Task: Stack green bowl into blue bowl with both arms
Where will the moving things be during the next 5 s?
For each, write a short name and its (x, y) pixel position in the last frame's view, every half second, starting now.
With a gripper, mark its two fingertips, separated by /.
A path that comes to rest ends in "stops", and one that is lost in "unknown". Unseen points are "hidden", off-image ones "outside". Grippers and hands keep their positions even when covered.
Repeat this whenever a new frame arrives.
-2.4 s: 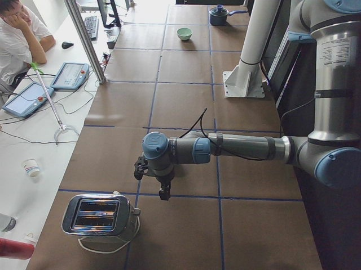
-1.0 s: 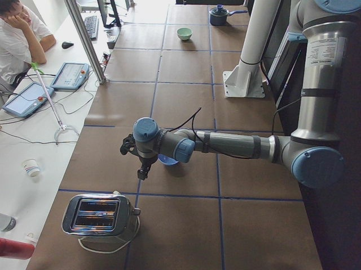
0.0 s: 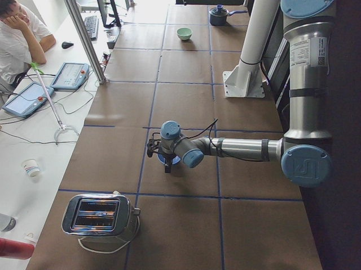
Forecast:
blue bowl: (169, 157) (169, 157) (169, 133) (169, 106) (170, 82) (175, 80) (178, 79) hidden (178, 78) stops
robot's left gripper: (168, 171)/(170, 156) (170, 168)/(170, 160) (165, 149)/(166, 148) (159, 107)/(158, 107) (172, 88)/(172, 88) (179, 86)/(179, 85) (179, 86)/(178, 83) (169, 102)/(170, 91) (153, 146)/(159, 132) (156, 189)/(164, 171) (158, 193)/(166, 174)
robot's right gripper: (185, 5)/outside (185, 5)/(184, 0) (185, 5)/(184, 0) (185, 5)/outside (185, 5)/outside (185, 5)/(184, 0) (184, 4)/outside (181, 4)/outside (179, 5)/(177, 1) (178, 13)/(178, 9) (181, 26)/(182, 22)

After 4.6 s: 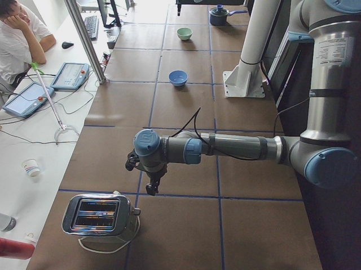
green bowl: (184, 34) (184, 34) (183, 34) (179, 36) (176, 37) (172, 52) (174, 66) (178, 72) (178, 74) stops
robot's right gripper: (178, 16)/(178, 12) (182, 28)/(182, 24) (184, 32)/(185, 29) (184, 32)/(184, 32) (177, 34)/(177, 34) (169, 49)/(170, 48) (176, 64)/(177, 64) (182, 69)/(182, 69) (182, 71)/(183, 69) (176, 66)/(180, 61) (165, 47)/(168, 41)

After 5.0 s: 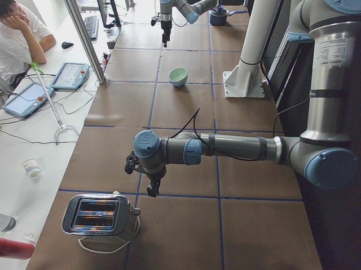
robot's left gripper: (158, 193)/(164, 173) (159, 193)/(164, 174) (159, 195)/(164, 175) (164, 203)/(168, 183) (162, 207)/(167, 187) stops
robot's right gripper: (165, 47)/(168, 40) (167, 22)/(167, 16) (182, 9)/(180, 4) (190, 4)/outside (189, 3)/outside (187, 5)/(186, 1) stops

